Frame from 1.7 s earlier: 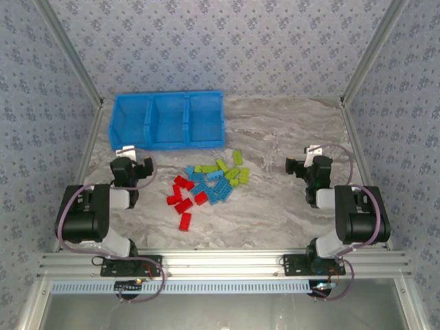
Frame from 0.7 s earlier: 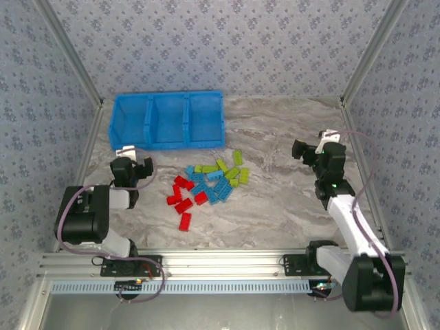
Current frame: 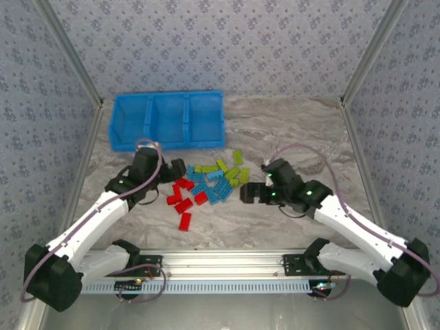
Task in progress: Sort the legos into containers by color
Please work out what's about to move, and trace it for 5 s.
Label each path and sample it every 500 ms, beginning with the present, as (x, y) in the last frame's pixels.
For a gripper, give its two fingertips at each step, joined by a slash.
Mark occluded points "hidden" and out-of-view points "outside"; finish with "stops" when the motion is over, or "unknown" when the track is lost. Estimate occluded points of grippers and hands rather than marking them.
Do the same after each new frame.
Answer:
long red brick: (177, 192) (177, 194) (177, 195) hidden hidden (139, 133) stops
robot's left gripper: (156, 170)/(179, 164) (163, 197)/(178, 194) (173, 192)/(180, 190) (170, 181)/(175, 180) (124, 130)/(128, 128) (126, 134)/(135, 128) (169, 150)/(180, 149) (168, 187)/(183, 191) (162, 189)/(184, 193) (154, 188)/(178, 188) (153, 191)/(177, 190)
robot's right gripper: (243, 193)/(266, 194) (218, 207)/(243, 202) (217, 208)/(242, 203) (213, 194)/(238, 190) (210, 185)/(235, 180) (216, 181)/(241, 178) (245, 168)/(268, 172) (239, 175)/(254, 178) (245, 174)/(251, 175) (205, 131)/(212, 130) (199, 129)/(208, 127)

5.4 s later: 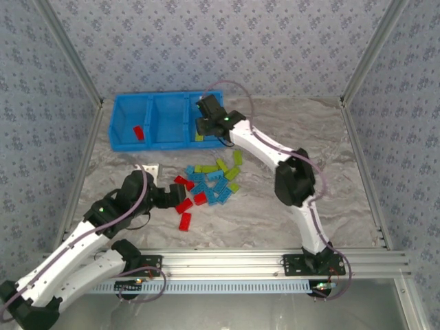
long blue brick: (215, 175) (215, 175) hidden hidden hidden hidden (173, 133) hidden (179, 133) stops
robot's left gripper: (159, 189)/(183, 188) (195, 168)/(211, 174) (209, 171)/(218, 177) (213, 175)/(216, 178) (196, 142)/(200, 144) (163, 116)/(167, 116) (162, 121)/(171, 119) (183, 146)/(194, 151) (172, 182)/(187, 193) (167, 179)/(186, 192) (155, 175)/(178, 187)
robot's right gripper: (202, 125)/(212, 123) (238, 162)/(252, 158) (257, 182)/(273, 179) (255, 182)/(271, 179) (250, 180)/(266, 177) (250, 181)/(267, 179) (254, 182)/(272, 181) (241, 178)/(259, 178) (220, 164)/(232, 163) (221, 167)/(228, 166) (207, 143)/(212, 141)

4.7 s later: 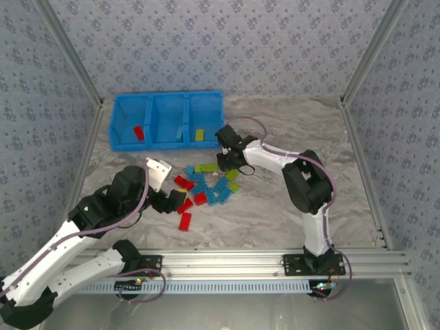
long red brick: (181, 181) (181, 181) (181, 181) (181, 181) (181, 181) (177, 184) hidden hidden hidden (126, 140) hidden
robot's left gripper: (164, 178)/(184, 191) (151, 173)/(176, 184) (146, 177)/(173, 180) (152, 181)/(175, 175) (168, 190)/(187, 179) (170, 188)/(182, 180) (168, 183)/(174, 179) (125, 139)/(130, 133) (125, 135)/(130, 127) (126, 122)/(134, 112) (170, 154)/(187, 158)
robot's right gripper: (223, 165)/(228, 164) (200, 127)/(205, 126) (198, 129)/(206, 127) (200, 136)/(213, 131) (206, 188)/(226, 180) (210, 187)/(231, 180) (207, 189)/(227, 182) (205, 189)/(225, 182) (205, 189)/(226, 181) (211, 183)/(233, 178) (232, 167)/(253, 169)

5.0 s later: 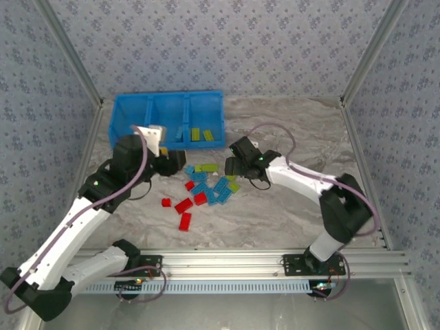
long blue brick: (221, 185) (221, 185) (221, 185) (221, 185) (221, 185) hidden (221, 185) (221, 185) hidden hidden (170, 135)
robot's left gripper: (167, 150)/(184, 152) (172, 181)/(193, 196) (158, 182)/(182, 196) (148, 180)/(173, 191) (147, 180)/(172, 190) (179, 180)/(202, 186) (213, 175)/(230, 180) (218, 180)/(225, 182) (203, 144)/(210, 145) (163, 115)/(169, 114) (162, 119)/(172, 116)
robot's right gripper: (231, 167)/(252, 170) (234, 157)/(244, 157) (228, 142)/(234, 142) (198, 126)/(204, 125) (198, 124)/(209, 122) (223, 169)/(237, 163) (248, 194)/(264, 191) (249, 194)/(266, 191) (247, 190)/(264, 188) stops

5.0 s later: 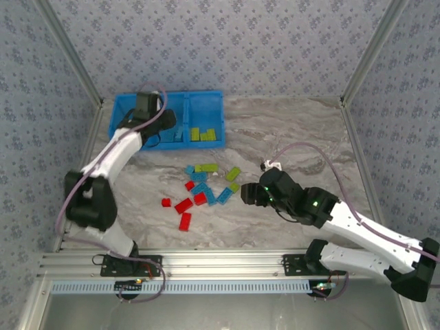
small red brick: (166, 202) (166, 202) hidden hidden (166, 202) (166, 202) hidden hidden hidden hidden (135, 139)
long green brick: (232, 173) (232, 173) (232, 173) (232, 173) hidden hidden hidden (203, 134) stops
robot's left gripper: (162, 120)/(172, 117) (204, 174)/(214, 183) (191, 190)/(205, 213) (176, 187)/(195, 210) (156, 181)/(179, 199) (148, 179)/(173, 194) (141, 185)/(169, 186) (155, 201)/(176, 196) (161, 202)/(169, 200) (143, 154)/(150, 151) (123, 132)/(130, 127)
robot's right gripper: (245, 189)/(264, 188) (237, 185)/(256, 188) (225, 168)/(242, 173) (234, 171)/(240, 172) (204, 124)/(210, 124) (198, 125)/(209, 123) (195, 129)/(210, 125) (209, 189)/(232, 176) (201, 198)/(224, 185) (195, 193)/(218, 180) (195, 190)/(219, 177)

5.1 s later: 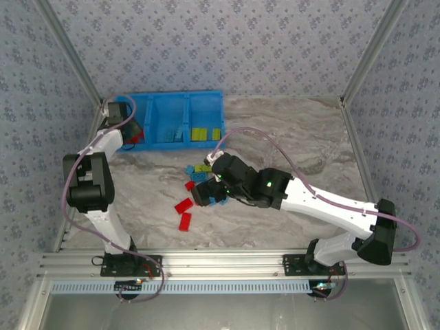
long blue brick: (224, 195) (224, 195) (224, 195) (224, 195) hidden hidden hidden hidden hidden hidden (175, 134)
robot's left gripper: (123, 133)/(133, 127) (149, 125)/(165, 120) (170, 177)/(189, 190) (173, 190)/(191, 205) (169, 187)/(188, 202) (135, 178)/(162, 184) (123, 176)/(151, 178) (123, 177)/(151, 178) (142, 176)/(167, 173) (172, 184)/(191, 178) (180, 185)/(191, 181)
robot's right gripper: (196, 190)/(220, 177) (210, 180)/(236, 173) (222, 187)/(246, 190) (219, 191)/(235, 195) (225, 193)/(232, 196) (191, 150)/(199, 148) (166, 126)/(173, 122) (156, 121)/(168, 115) (181, 138)/(198, 128) (214, 197)/(233, 187) (209, 197)/(229, 188)

